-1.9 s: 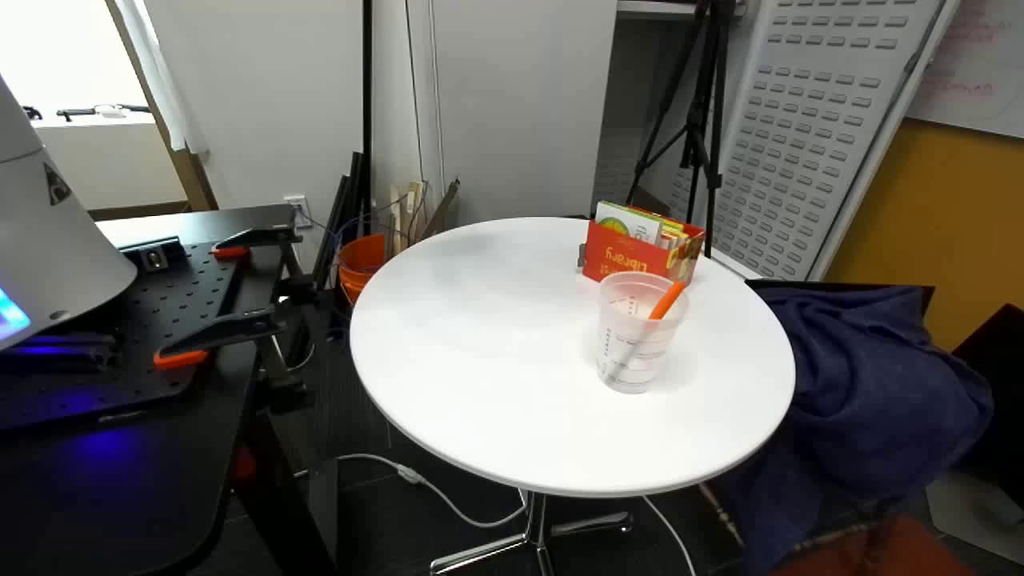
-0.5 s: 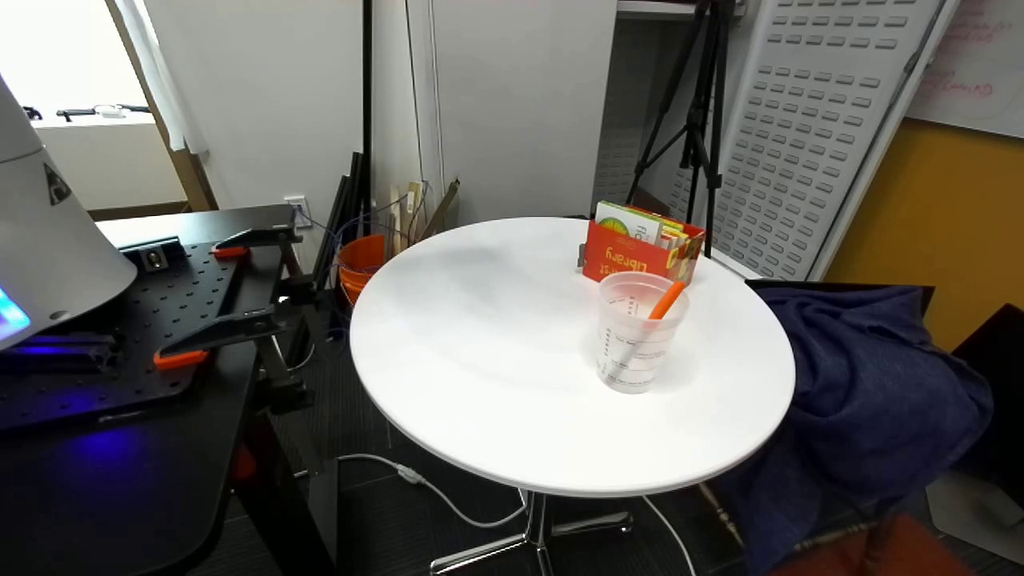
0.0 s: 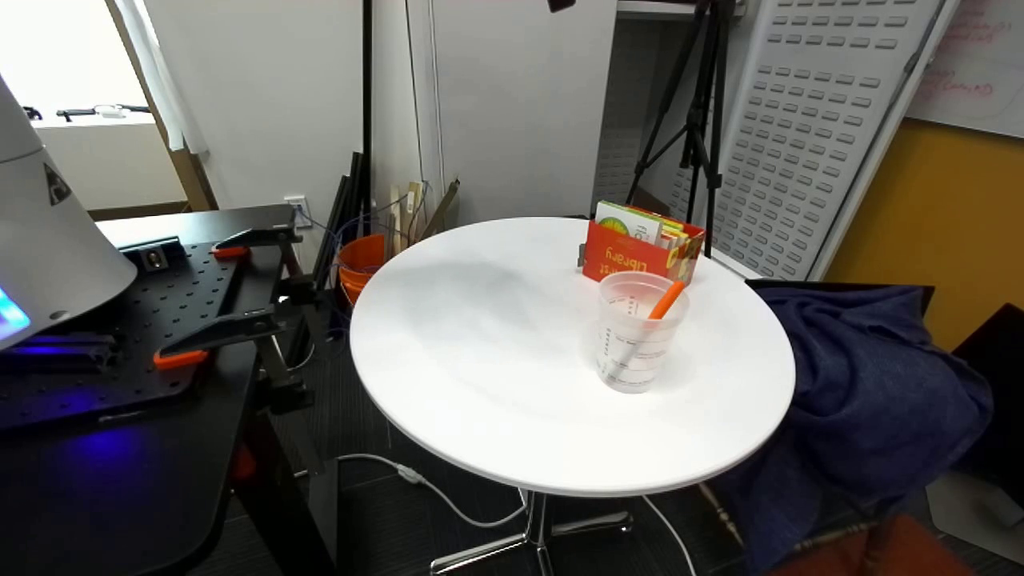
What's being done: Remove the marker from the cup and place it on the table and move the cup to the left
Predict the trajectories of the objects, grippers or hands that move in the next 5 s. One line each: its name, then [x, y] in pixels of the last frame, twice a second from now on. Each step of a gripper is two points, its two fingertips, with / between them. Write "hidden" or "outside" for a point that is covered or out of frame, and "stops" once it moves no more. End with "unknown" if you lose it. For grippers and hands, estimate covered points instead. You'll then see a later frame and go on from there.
gripper: outside/[568, 8] [637, 60]/[589, 71] [635, 128]/[581, 126] [634, 139]/[582, 134] [633, 204]/[585, 181] [648, 245]/[601, 218] [660, 268]/[617, 239] [661, 284]/[619, 256] [666, 296]/[626, 270] [673, 297]/[634, 272] [665, 303]/[631, 281]

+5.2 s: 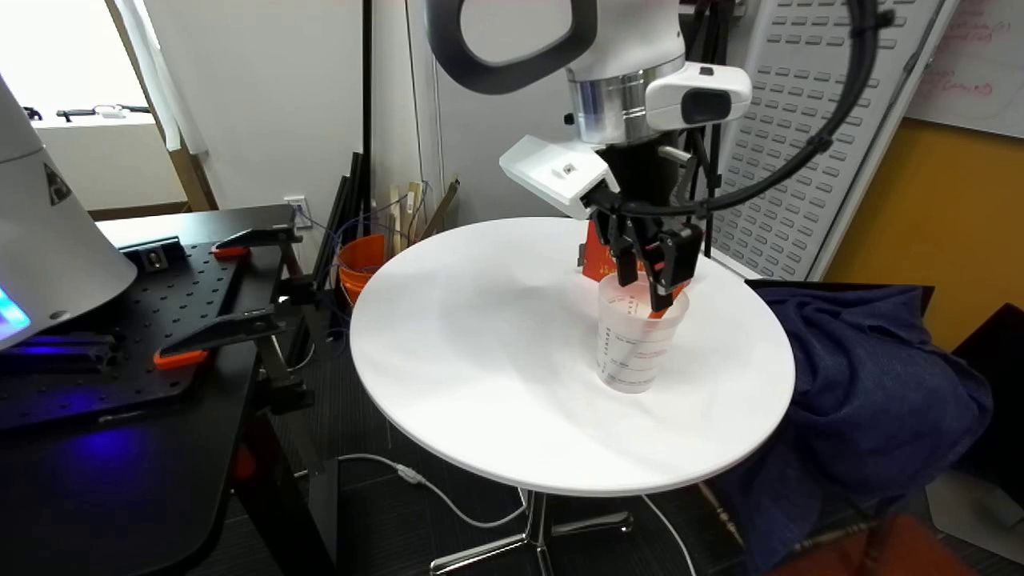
marker with orange cap: [645, 330] [643, 330] [645, 327] [646, 324] [642, 312] [640, 287] [657, 233] [645, 192] [625, 159] [591, 145] [559, 145]
gripper: [663, 307]/[631, 284] [671, 313]/[641, 293] [668, 310]/[652, 300] [672, 302]/[662, 297] [670, 279]/[659, 274] [665, 248]/[653, 245] [680, 188]/[667, 187] [663, 149]/[651, 149] [640, 120]/[629, 121] [605, 111]/[595, 112] [573, 114]/[564, 114]

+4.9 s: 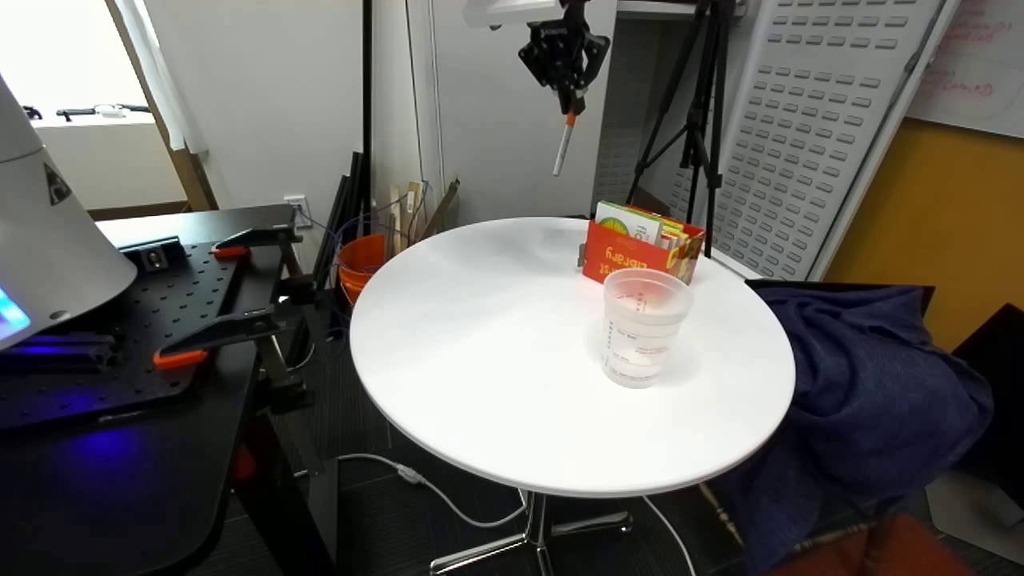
marker with orange cap: [565, 139] [545, 161] [524, 183] [518, 214] [514, 246] stops
gripper: [580, 112]/[571, 112] [556, 136]/[548, 134] [546, 167]/[538, 164] [540, 178]/[532, 175] [553, 181]/[525, 169] [576, 170]/[535, 154] [598, 149]/[559, 136] [616, 150]/[576, 136] [628, 164]/[584, 147] [633, 205]/[584, 183] [625, 243]/[571, 214]

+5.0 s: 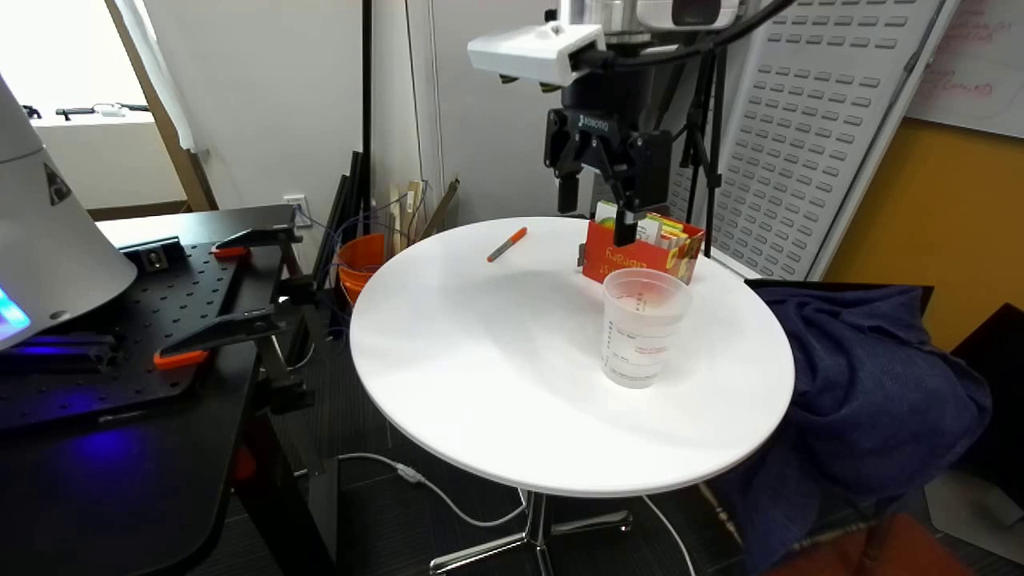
clear plastic measuring cup: [643, 326] [643, 326] [643, 326] [643, 326] [643, 326] [644, 325] [648, 323] [643, 323] [615, 303] [589, 283] [571, 262]
gripper: [625, 243]/[571, 214] [631, 262]/[571, 233] [634, 278]/[571, 250] [649, 287]/[584, 260] [658, 297]/[592, 269] [634, 302]/[600, 287] [628, 295]/[624, 294] [622, 297]/[619, 296] [599, 279]/[596, 277] [572, 256]/[570, 254] [557, 235]/[554, 234]

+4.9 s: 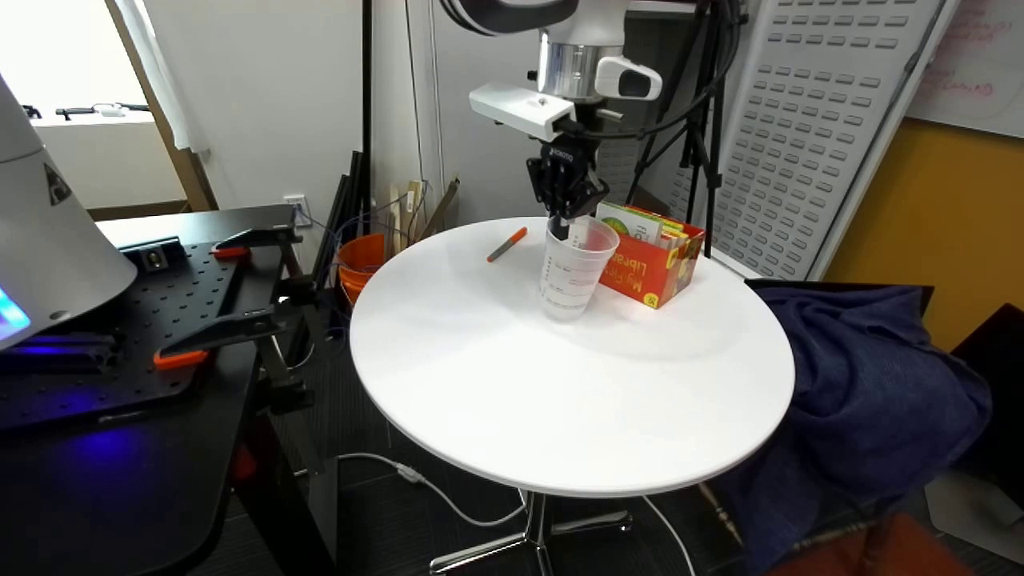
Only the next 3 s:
clear plastic measuring cup: [574, 266] [561, 251] stops
gripper: [561, 240]/[558, 239] [548, 226]/[546, 225] [545, 222]/[540, 219] [558, 222]/[530, 209] [563, 215]/[525, 198] [562, 194]/[524, 180] [563, 160]/[522, 151]

